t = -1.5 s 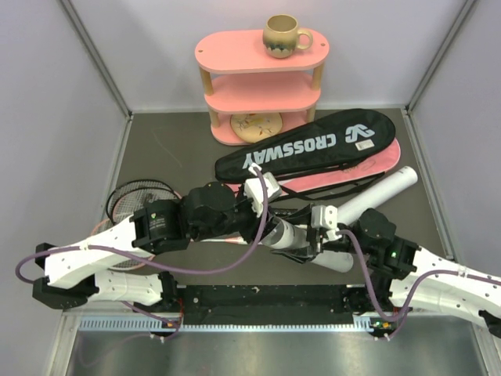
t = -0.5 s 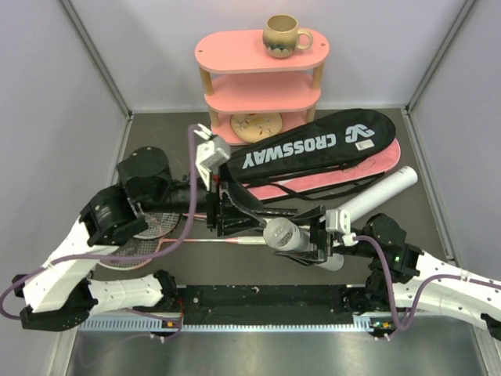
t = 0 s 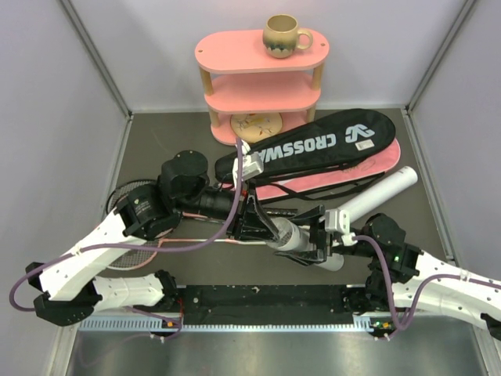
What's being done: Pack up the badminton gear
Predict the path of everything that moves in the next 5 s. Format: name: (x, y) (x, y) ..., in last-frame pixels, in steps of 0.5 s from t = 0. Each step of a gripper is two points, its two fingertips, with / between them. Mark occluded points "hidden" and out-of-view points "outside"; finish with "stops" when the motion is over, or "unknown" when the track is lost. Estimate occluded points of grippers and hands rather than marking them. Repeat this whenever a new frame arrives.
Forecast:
robot's left gripper: (279, 233)/(279, 238) (280, 237)/(280, 237) (265, 225)/(265, 225) (268, 227)/(268, 227) (269, 227)/(269, 227) (271, 229)/(271, 229) (275, 239)/(275, 239) (275, 262)/(275, 262) (270, 251)/(270, 251) (270, 243)/(270, 243) (273, 254)/(273, 254)
robot's right gripper: (273, 247)/(275, 222) (270, 244)/(274, 219) (263, 233)/(269, 210) (264, 231)/(270, 209) (264, 233)/(271, 211) (265, 236)/(271, 213) (267, 243)/(271, 220) (270, 256)/(270, 231) (269, 248)/(271, 224) stops

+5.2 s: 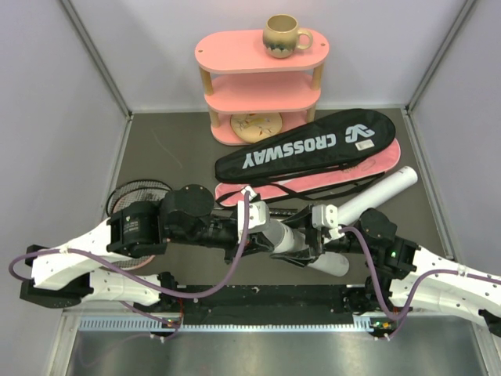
white shuttlecock tube: (304, 247) (305, 248) (308, 254) (311, 261) (310, 261) (308, 255) (343, 230) (372, 242) (370, 239) stops
robot's left gripper: (274, 248)/(274, 248) (276, 254)/(276, 254) (280, 267)/(280, 267) (282, 272)/(281, 275) (285, 267)/(279, 278) (282, 240)/(278, 258) (222, 168)/(243, 187) (225, 214)/(249, 217) (235, 199)/(252, 200) (267, 173)/(277, 179) (292, 155)/(302, 166)
robot's right gripper: (269, 251)/(271, 226) (270, 254)/(270, 229) (275, 268)/(271, 242) (277, 277)/(270, 251) (275, 280)/(267, 254) (273, 264)/(270, 239) (333, 169)/(353, 167) (407, 208)/(419, 223) (405, 192)/(428, 211) (340, 156)/(360, 168) (340, 167)/(355, 178)

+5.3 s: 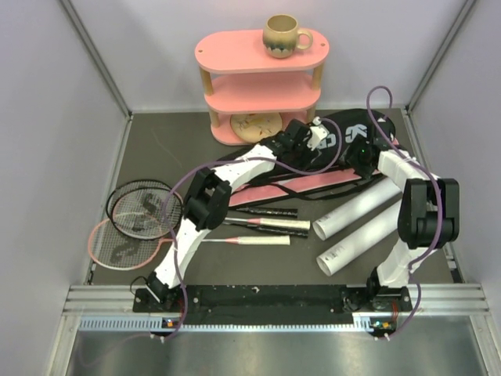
black Crossway racket bag: (310, 146) (310, 144) (312, 144) (310, 167) (308, 181) (307, 179) (308, 181) (309, 182) (331, 169) (353, 163) (349, 168)
robot's left gripper: (295, 154)/(305, 166) (296, 161)/(300, 167) (303, 155)/(303, 155) (307, 149)/(307, 149) (311, 174)/(311, 174) (315, 169)/(315, 169) (317, 170)/(317, 170) (320, 172)/(320, 172) (310, 166)/(310, 166) (290, 174)/(301, 173) (201, 212)/(215, 197)
robot's right gripper: (341, 162)/(354, 172) (340, 168)/(350, 177) (337, 175)/(344, 181) (333, 162)/(345, 173) (327, 151)/(336, 158) (328, 169)/(336, 178) (327, 165)/(339, 178) (323, 169)/(333, 179) (337, 155)/(337, 155) (358, 144)/(358, 144) (349, 148)/(350, 148)

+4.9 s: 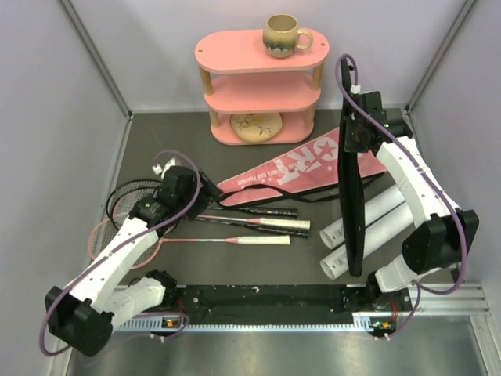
black Crossway racket bag: (350, 168) (344, 170) (343, 173) (341, 177) (338, 171) (331, 170) (328, 173) stops
black badminton racket: (207, 219) (207, 219) (207, 219) (207, 219) (239, 189) (274, 192) (270, 210) (266, 216) (265, 217) (282, 212) (295, 220)
pink badminton racket: (189, 241) (189, 241) (185, 250) (181, 259) stops
robot's left gripper: (205, 207)/(221, 193) (202, 232)/(206, 224) (205, 227)/(209, 217) (206, 220)/(206, 220) (224, 172)/(224, 172) (276, 203)/(276, 203) (260, 216)/(260, 216) (263, 223)/(263, 223) (264, 225)/(264, 225) (282, 217)/(282, 217) (305, 222)/(305, 222)
robot's right gripper: (352, 147)/(352, 147) (342, 150)/(342, 150) (340, 153)/(340, 153) (338, 154)/(338, 154) (341, 148)/(341, 148) (336, 153)/(336, 153) (336, 154)/(336, 154) (335, 156)/(335, 156) (335, 157)/(335, 157) (329, 156)/(330, 156) (323, 157)/(323, 157)

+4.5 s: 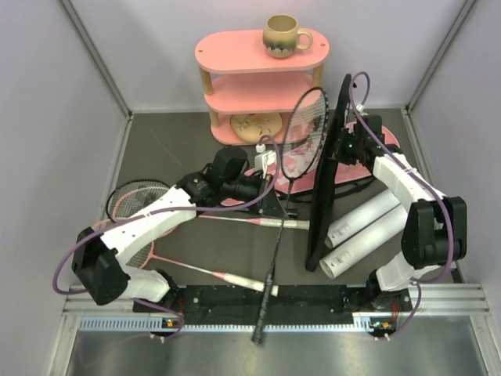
black Crossway racket bag: (327, 172) (326, 173) (324, 174) (325, 173) (325, 173) (327, 172) (330, 166) (331, 161) stops
black badminton racket: (285, 211) (296, 221) (307, 231) (308, 237) (313, 236) (316, 223) (319, 218) (322, 218) (323, 221) (324, 214) (314, 203)
robot's left gripper: (287, 217)/(287, 217) (305, 224)/(305, 224) (311, 227)/(311, 227) (309, 221)/(309, 221) (320, 228)/(320, 228) (316, 213)/(316, 213) (324, 211)/(324, 211) (327, 210)/(327, 210) (327, 213)/(327, 213) (330, 197)/(330, 197) (317, 196)/(317, 196)
robot's right gripper: (328, 156)/(328, 156) (323, 157)/(323, 157) (323, 156)/(323, 156) (324, 155)/(324, 155) (324, 155)/(324, 155) (327, 154)/(327, 155) (335, 143)/(335, 143) (336, 144)/(336, 144) (333, 145)/(333, 145) (330, 141)/(330, 141) (333, 144)/(334, 144)

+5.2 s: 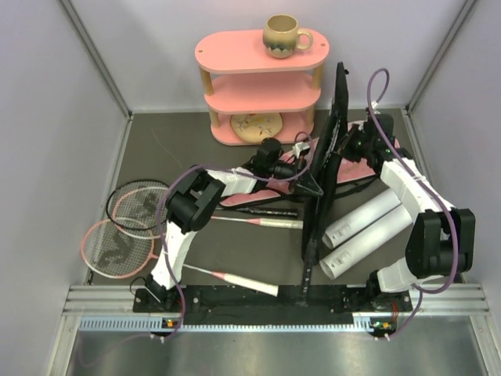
black Crossway racket bag: (326, 164) (327, 169) (327, 174) (326, 176) (325, 177) (326, 173) (327, 172) (328, 175) (333, 178) (333, 177) (339, 169)
black badminton racket: (319, 197) (320, 187) (321, 179) (320, 181) (320, 182) (321, 178) (322, 175) (325, 174) (330, 175) (332, 177) (339, 170)
robot's left gripper: (322, 192)/(322, 192) (330, 158)/(330, 158) (314, 167)/(326, 163) (305, 204)/(319, 208) (306, 237)/(318, 241) (311, 239)/(314, 240) (313, 224)/(316, 224) (307, 224)/(311, 224) (309, 220)/(313, 221) (313, 227)/(317, 226) (323, 219)/(327, 220)
robot's right gripper: (331, 149)/(331, 149) (331, 152)/(331, 152) (329, 156)/(329, 156) (327, 158)/(327, 158) (327, 158)/(327, 158) (327, 158)/(327, 159) (325, 157)/(325, 157) (325, 163)/(326, 164) (328, 183)/(329, 183) (325, 188)/(325, 188) (336, 190)/(346, 193)

